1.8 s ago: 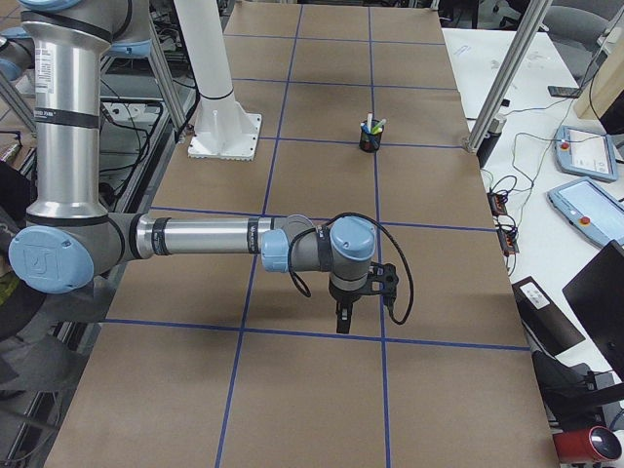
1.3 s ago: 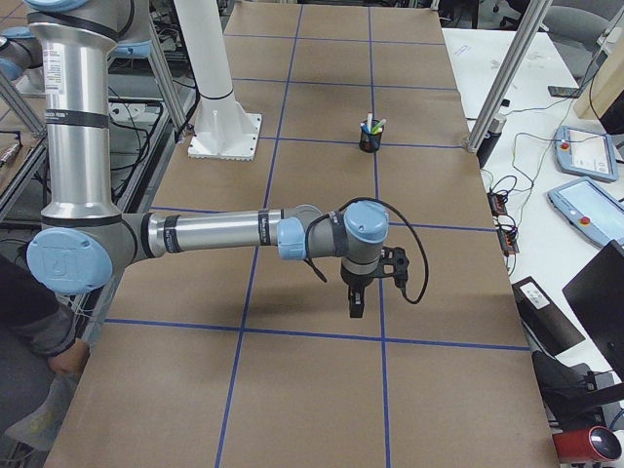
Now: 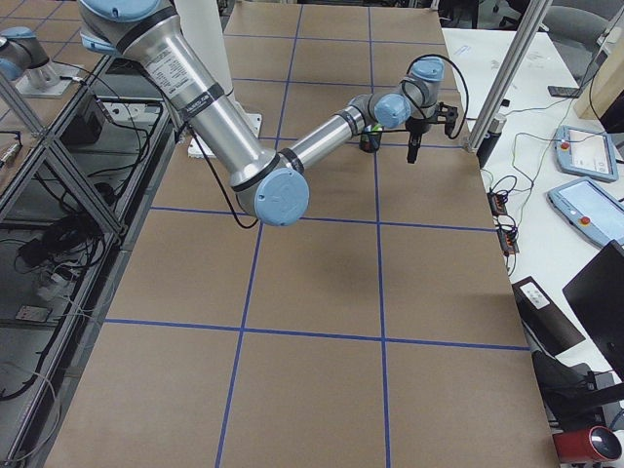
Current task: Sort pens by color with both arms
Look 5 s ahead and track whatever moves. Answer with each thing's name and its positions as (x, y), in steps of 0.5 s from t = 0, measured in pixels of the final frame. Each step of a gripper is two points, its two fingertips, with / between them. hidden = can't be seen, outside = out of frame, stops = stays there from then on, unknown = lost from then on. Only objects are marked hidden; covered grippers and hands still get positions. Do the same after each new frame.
robot's left gripper: outside outside outside/(403, 1) (399, 0)/(405, 8) (399, 3)/(406, 11) (399, 6)/(405, 13) (394, 19)/(401, 27) (392, 24)/(400, 33) (390, 29)/(398, 38) (389, 33)/(397, 42) (389, 42)/(398, 50)
robot's right gripper: (414, 142)/(410, 162) (399, 127)/(388, 144) (371, 115)/(363, 130) (358, 116)/(354, 132) (360, 122)/(356, 135) (363, 116)/(359, 129) (367, 123)/(364, 134) (367, 123)/(363, 134) stops

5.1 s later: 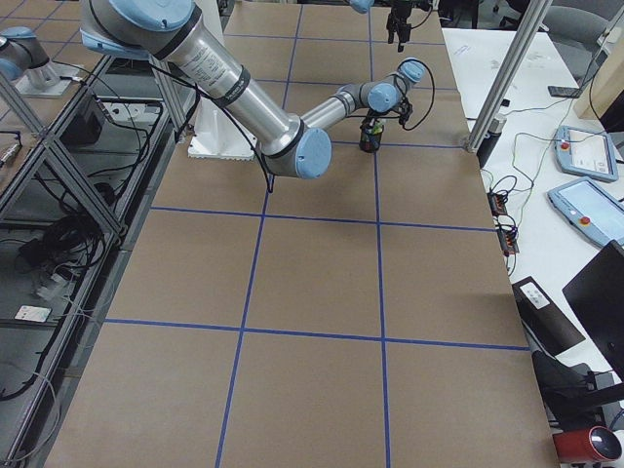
blue pen: (368, 135) (369, 132) (370, 129) (373, 127) (382, 129) (392, 130) (419, 139) (425, 148) (408, 157) (392, 161) (385, 150)
robot's left gripper: (389, 45)/(398, 53) (390, 64)/(400, 68) (381, 84)/(392, 87) (369, 101)/(379, 104) (364, 110)/(373, 113) (367, 116)/(375, 119) (368, 117)/(375, 120) stops
robot's right gripper: (363, 125)/(361, 130) (363, 124)/(362, 127) (363, 119)/(362, 122) (367, 110)/(365, 113) (375, 101)/(373, 104) (386, 112)/(383, 116) (409, 132)/(408, 136) (425, 137)/(425, 141) (412, 137)/(412, 141) (408, 136)/(408, 144) (410, 132)/(410, 152)

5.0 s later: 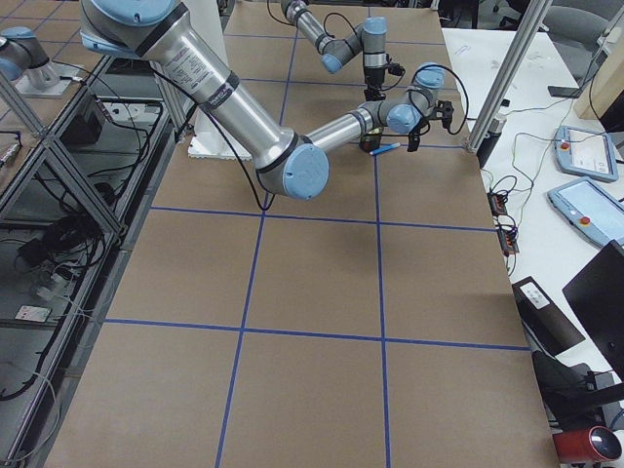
white marker with red cap: hidden hidden (395, 87) (411, 83) (423, 84) (413, 102) hidden hidden hidden hidden hidden
robot's left gripper: (372, 118)/(374, 119) (378, 106)/(380, 107) (388, 80)/(390, 80) (418, 58)/(420, 59) (415, 74)/(417, 75) (402, 93)/(404, 95) (403, 102)/(405, 104) (406, 107)/(408, 109) (403, 102)/(410, 111) (404, 86)/(409, 99) (392, 59)/(398, 70)
robot's right gripper: (410, 132)/(410, 151) (412, 142)/(409, 164) (408, 159)/(402, 180) (407, 165)/(397, 184) (406, 164)/(395, 183) (406, 162)/(395, 182) (406, 160)/(396, 180) (407, 160)/(396, 179) (407, 160)/(396, 179) (403, 156)/(392, 175) (406, 131)/(396, 151)

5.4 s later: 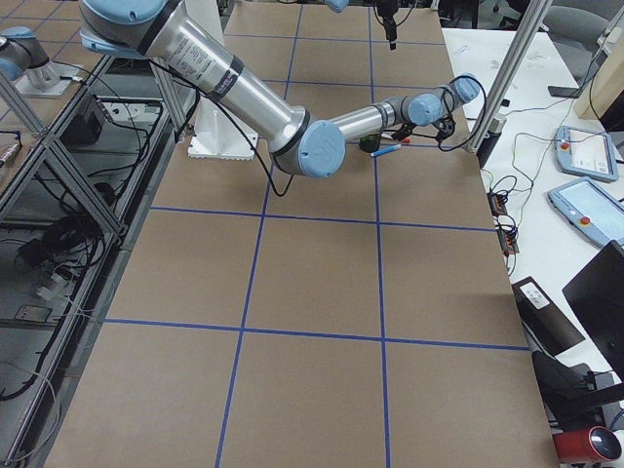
robot's left gripper: (388, 41)/(392, 51) (382, 27)/(382, 36) (380, 13)/(378, 23) (385, 2)/(382, 11) outside/(384, 6) stops
robot's right gripper: (404, 121)/(393, 138) (397, 110)/(384, 123) (391, 107)/(382, 119) (386, 112)/(379, 122) (384, 115)/(379, 124) (386, 117)/(382, 126) (384, 119)/(380, 127) (383, 121)/(380, 127) (381, 122)/(379, 125) (382, 121)/(380, 124) (388, 116)/(386, 119)

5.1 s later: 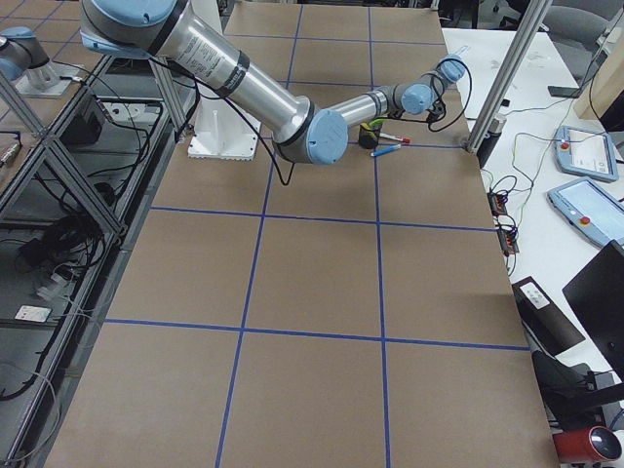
green pen: (377, 122) (388, 113) (398, 103) (399, 99) (392, 103) (384, 107) (386, 112) (393, 118) (397, 119) (399, 115) (400, 114)
robot's left gripper: outside/(383, 2) outside outside/(394, 6) (391, 6)/(394, 14) (390, 7)/(390, 16) (390, 7)/(390, 16) (389, 7)/(390, 17) (389, 9)/(390, 19) (389, 23)/(395, 31) (381, 53)/(389, 60) (382, 85)/(392, 93)
robot's right gripper: (390, 115)/(388, 117) (404, 106)/(402, 110) (411, 96)/(410, 100) (408, 88)/(407, 92) (400, 92)/(400, 96) (388, 99)/(388, 103) (388, 99)/(388, 103) (392, 94)/(391, 107) (398, 102)/(396, 121) (421, 137)/(414, 160) (433, 180)/(426, 206)

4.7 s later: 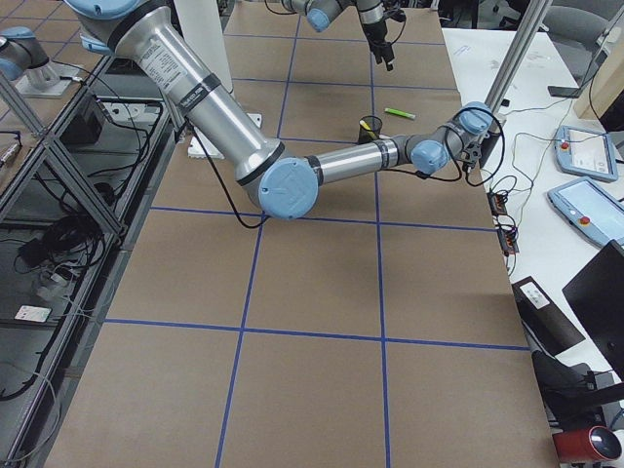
robot's left gripper: (380, 65)/(389, 71) (382, 96)/(392, 105) (375, 113)/(382, 122) (369, 112)/(374, 123) (357, 113)/(361, 124) (354, 117)/(358, 127) (354, 119)/(359, 129) (358, 119)/(362, 129) (360, 119)/(364, 127) stops
robot's right gripper: (426, 151)/(418, 174) (434, 194)/(429, 221) (428, 220)/(428, 247) (398, 237)/(400, 263) (374, 259)/(376, 287) (372, 264)/(374, 293) stops

